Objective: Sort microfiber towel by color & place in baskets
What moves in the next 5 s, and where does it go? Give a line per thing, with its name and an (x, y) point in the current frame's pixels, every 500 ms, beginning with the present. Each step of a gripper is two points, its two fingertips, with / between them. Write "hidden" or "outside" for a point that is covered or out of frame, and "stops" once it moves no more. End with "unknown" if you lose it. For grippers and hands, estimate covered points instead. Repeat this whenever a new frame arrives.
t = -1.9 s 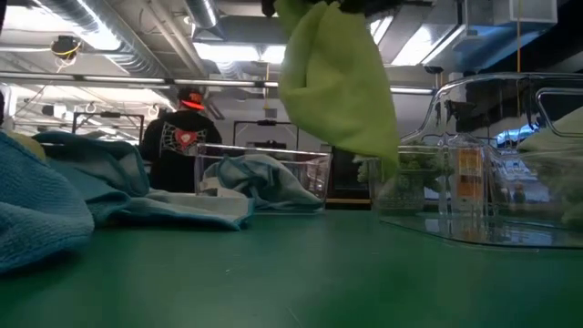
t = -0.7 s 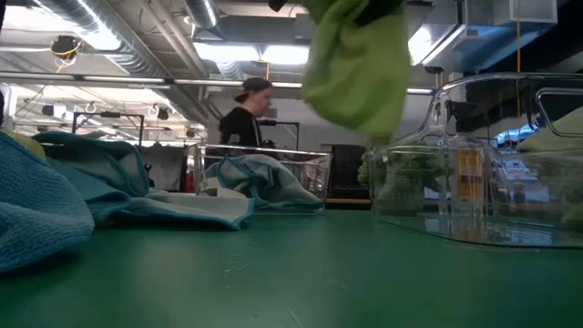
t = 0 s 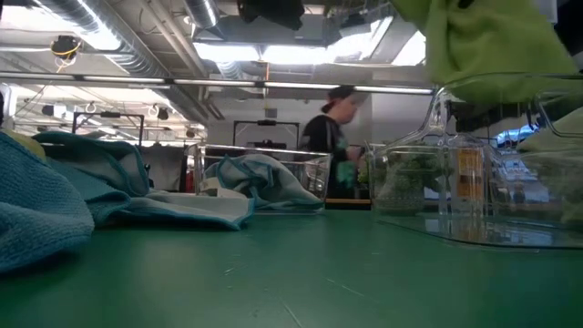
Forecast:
lime green towel: (487, 46) (528, 50) (548, 98) (551, 128) (554, 157) (556, 178) (557, 165) (553, 143) (551, 137) stops
robot's left gripper: (299, 23)/(300, 11) (299, 15)/(299, 2) (300, 14)/(300, 0) (300, 13)/(300, 0) (300, 14)/(300, 0) (297, 12)/outside outside (151, 43)/(142, 32) (115, 103)/(105, 96) (89, 137)/(75, 134) (102, 168)/(92, 172)
robot's right gripper: (461, 10)/(460, 12) (518, 7)/(517, 8) (581, 77)/(581, 77) outside outside outside outside outside outside stops

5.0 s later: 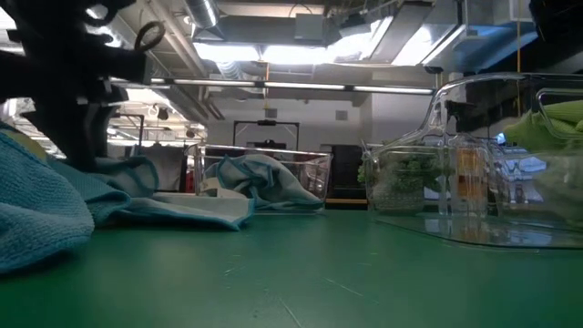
pale grey towel with teal trim: (142, 193) (148, 196) (173, 143) (237, 128) (296, 96) (281, 100) (260, 109) (249, 128) (248, 155) (250, 170) (250, 170)
teal towel: (67, 184) (67, 182) (68, 169) (96, 175) (100, 178) stops
yellow towel: (14, 169) (14, 169) (16, 167) (35, 174) stops
robot's left gripper: (102, 168)/(92, 172) (110, 173)/(110, 174) (197, 67)/(197, 67) outside outside outside (262, 3)/(262, 3) (271, 36)/(271, 36) (253, 113)/(253, 113) (235, 154)/(235, 154) (244, 147)/(245, 147)

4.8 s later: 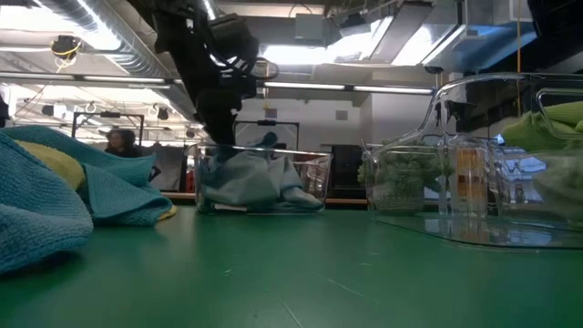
teal towel: (100, 178) (100, 178) (100, 178) (100, 178) (100, 179) (100, 179) (141, 160) (228, 120) (270, 80) (271, 47) (262, 92)
yellow towel: (118, 208) (118, 208) (118, 208) (118, 208) (118, 208) (118, 208) hidden (137, 206) stops
yellow towel: (36, 176) (36, 176) (36, 176) (36, 176) (36, 176) (36, 176) (48, 177) (56, 179) stops
robot's left gripper: (236, 156)/(236, 156) (254, 120)/(258, 119) (229, 87)/(229, 73) (168, 123)/(162, 112) (132, 166)/(121, 162) (124, 186)/(117, 184) (171, 140)/(171, 139) (253, 34)/(253, 34) outside outside (272, 4)/(272, 4)
robot's right gripper: outside outside outside outside outside/(549, 26) outside/(498, 7) outside/(468, 16) (430, 63)/(432, 72) (413, 80)/(416, 87) (410, 77)/(413, 84) (410, 77)/(413, 84)

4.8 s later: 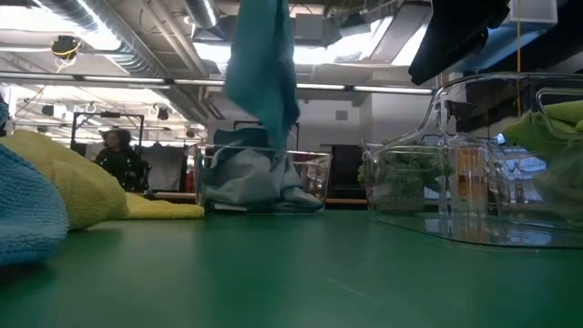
pale grey towel with teal trim: (250, 168) (250, 173) (250, 177) stops
teal towel: (262, 68) (261, 128) (261, 150) (257, 153) stops
yellow towel: (137, 206) (137, 206) (137, 206) (137, 206) (137, 206) (137, 206) (137, 206) (137, 206) (137, 207) (156, 198) (179, 186)
robot's left gripper: outside (267, 61)/(267, 61) (249, 138)/(249, 138) (226, 173)/(226, 173) (243, 154)/(246, 154) (242, 99)/(246, 95) (213, 96)/(215, 86) (181, 151)/(182, 147) (151, 202)/(152, 204) (152, 215)/(153, 217) (203, 182)/(203, 182)
robot's right gripper: (410, 77)/(413, 84) (409, 76)/(412, 84) (409, 76)/(412, 84) (408, 75)/(411, 83) (408, 75)/(411, 83) (408, 75)/(411, 83) (408, 75)/(411, 83) (408, 74)/(411, 82) (407, 74)/(411, 82) (407, 74)/(410, 82) (392, 58)/(395, 69)

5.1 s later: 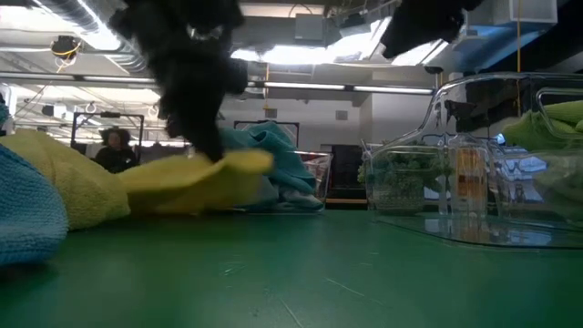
yellow towel: (184, 183) (238, 158) (288, 135) (293, 134) (321, 114) (386, 68) (440, 54) (464, 107) (454, 178) (458, 189) (461, 189)
robot's left gripper: (221, 164)/(221, 164) (295, 79)/(295, 79) (317, 49)/(318, 49) (320, 42)/(320, 42) (323, 41)/(324, 33) (322, 46)/(326, 25) (321, 46)/(325, 25) (321, 46)/(325, 26) (321, 46)/(325, 25) (294, 37)/(292, 10) (218, 56)/(206, 23)
robot's right gripper: (384, 48)/(386, 61) (346, 11)/(351, 23) (325, 41)/(331, 52) (324, 54)/(326, 64) (333, 55)/(333, 56) outside outside (453, 48)/(452, 49) (423, 154)/(422, 154) (433, 172)/(432, 173) (439, 171)/(433, 174)

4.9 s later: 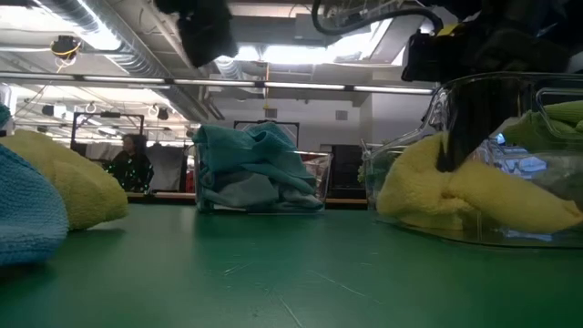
yellow towel: (56, 180) (56, 180) (56, 180) (74, 181) (118, 183) (162, 185) (253, 160) (307, 134) (306, 131) (305, 128) (360, 90)
blue towel: (16, 205) (16, 205) (16, 205) (23, 202) (38, 195) (53, 188) (95, 197) (123, 204) (123, 204) (123, 204) (127, 210)
robot's left gripper: (236, 48)/(227, 16) (137, 93)/(121, 67) (102, 115)/(83, 94) (48, 175)/(25, 165) (56, 193)/(51, 190) (171, 162)/(171, 162) (264, 100)/(264, 100) (302, 51)/(302, 51) (305, 42)/(305, 42) (305, 42)/(305, 40) (309, 48)/(308, 25)
robot's right gripper: (438, 172)/(434, 174) (455, 168)/(438, 177) (470, 129)/(449, 147) (470, 100)/(450, 121) (445, 82)/(427, 107) (394, 47)/(382, 77) (354, 29)/(347, 55) (320, 29)/(311, 51) (304, 77)/(295, 91) (297, 78)/(295, 81) (345, 55)/(344, 56)

